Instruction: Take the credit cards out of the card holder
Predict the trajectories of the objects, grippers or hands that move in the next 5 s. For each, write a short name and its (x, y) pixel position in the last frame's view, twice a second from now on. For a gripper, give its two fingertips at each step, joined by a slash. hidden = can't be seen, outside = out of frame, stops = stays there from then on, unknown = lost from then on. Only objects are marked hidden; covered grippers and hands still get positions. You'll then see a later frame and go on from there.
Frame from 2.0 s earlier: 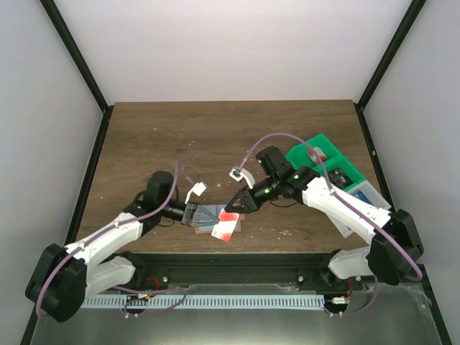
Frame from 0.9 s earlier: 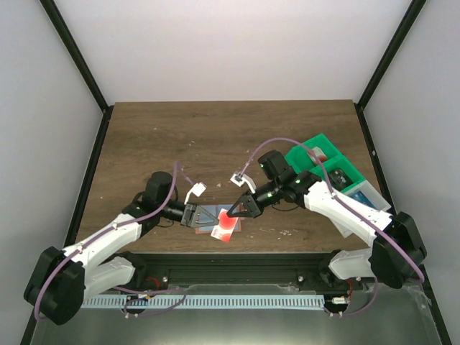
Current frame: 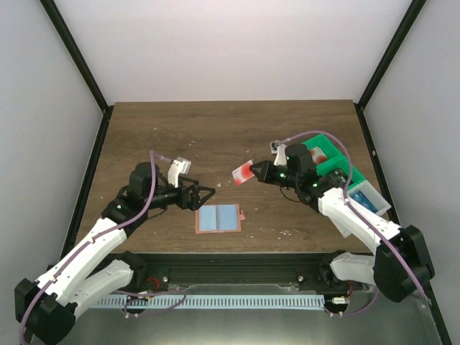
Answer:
red and white credit card: (244, 172) (287, 157) hidden hidden hidden hidden hidden (318, 155) (318, 155) (318, 155) hidden
robot's left gripper: (198, 181)/(214, 190) (193, 181)/(211, 190) (192, 181)/(211, 191) (190, 180)/(209, 190) (189, 181)/(208, 190) (190, 181)/(208, 191) (190, 181)/(208, 191) (190, 181)/(208, 191) (190, 182)/(209, 192) (192, 184)/(211, 193) (199, 192)/(213, 195)
robot's right gripper: (248, 164)/(248, 164) (295, 143)/(295, 143) (317, 147)/(317, 147) (319, 139)/(319, 139) (320, 137)/(320, 137) (322, 140)/(322, 140) (321, 139)/(322, 142) (323, 136)/(325, 142) (323, 144)/(324, 152) (325, 137)/(328, 146) (301, 139)/(308, 145)

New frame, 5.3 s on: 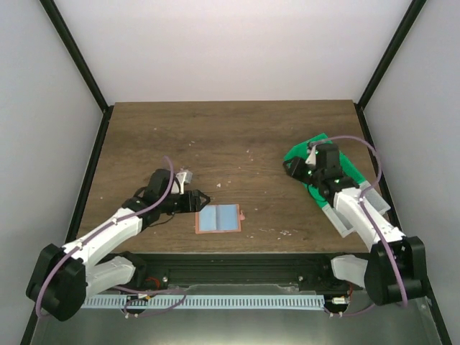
robot's left gripper: (196, 200)/(209, 199) (200, 211)/(207, 210) (202, 208)/(210, 206) (202, 213)/(209, 211) (203, 215)/(207, 215) (205, 217)/(208, 216) (205, 218)/(208, 217) (204, 218)/(208, 217) (206, 219)/(209, 218) (207, 219)/(209, 219) (198, 205)/(203, 203)
robot's right gripper: (281, 158)/(288, 162) (239, 197)/(246, 199) (226, 214)/(232, 215) (223, 217)/(230, 218) (223, 214)/(230, 215) (218, 214)/(225, 216) (222, 207)/(229, 208) (224, 212)/(232, 214) (219, 211)/(227, 213) (208, 211)/(215, 213) (206, 207)/(211, 209)

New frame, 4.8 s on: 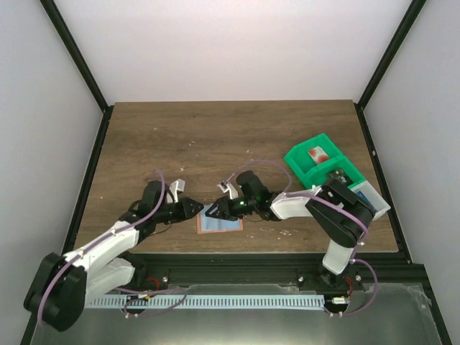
robot's left gripper: (199, 207)/(203, 206) (202, 209)/(207, 207) (203, 214)/(207, 212) (201, 217)/(205, 216) stops
robot's right gripper: (204, 212)/(209, 214) (220, 199)/(226, 201) (228, 205)/(235, 209) (229, 211)/(236, 214) (225, 211)/(232, 214) (222, 209)/(229, 212) (220, 212)/(225, 214) (214, 210)/(220, 211) (208, 208)/(214, 210) (215, 201)/(223, 202) (221, 212)/(233, 215)

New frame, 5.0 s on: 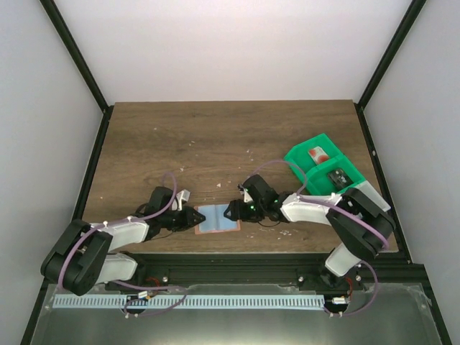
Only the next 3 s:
robot's left gripper: (202, 219)/(205, 218) (203, 218)/(207, 217) (204, 218)/(207, 217) (202, 206)/(210, 203) (189, 180)/(208, 177) (184, 170)/(201, 172) (182, 168)/(197, 171)
robot's right gripper: (220, 212)/(232, 214) (216, 212)/(224, 213) (217, 206)/(217, 206) (223, 203)/(232, 204) (234, 188)/(256, 190) (260, 174)/(280, 179) (261, 175)/(280, 180)

